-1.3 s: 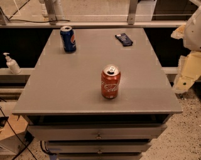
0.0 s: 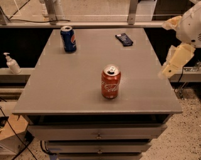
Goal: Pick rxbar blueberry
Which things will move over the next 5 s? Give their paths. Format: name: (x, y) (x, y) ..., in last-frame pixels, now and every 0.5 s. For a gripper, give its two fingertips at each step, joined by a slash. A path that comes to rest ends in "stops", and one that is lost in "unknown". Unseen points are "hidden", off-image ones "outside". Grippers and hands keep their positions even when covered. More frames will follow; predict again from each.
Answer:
robot gripper: (161, 77)/(163, 26) (153, 70)/(158, 22) (145, 63)/(154, 19) (138, 57)/(149, 17) (131, 52)/(144, 17) (127, 51)/(142, 20) (125, 50)/(141, 21) (122, 48)/(139, 22) (120, 47)/(138, 24) (118, 46)/(137, 26) (116, 45)/(135, 28)

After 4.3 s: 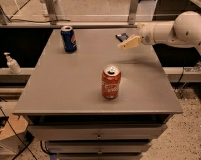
dark blue RXBAR snack bar: (124, 40) (124, 40) (124, 40) (124, 40) (124, 40) (123, 40) (121, 41) (120, 37) (121, 41) (122, 47) (122, 47)
robot gripper: (119, 47)/(137, 26) (117, 45)/(136, 27) (117, 45)/(136, 29) (117, 45)/(136, 31) (116, 46)/(132, 33) (118, 43)/(127, 35) (120, 41)/(124, 37) (121, 34)/(122, 30) (124, 17)/(124, 15) (127, 4)/(127, 1) (127, 5)/(126, 2)

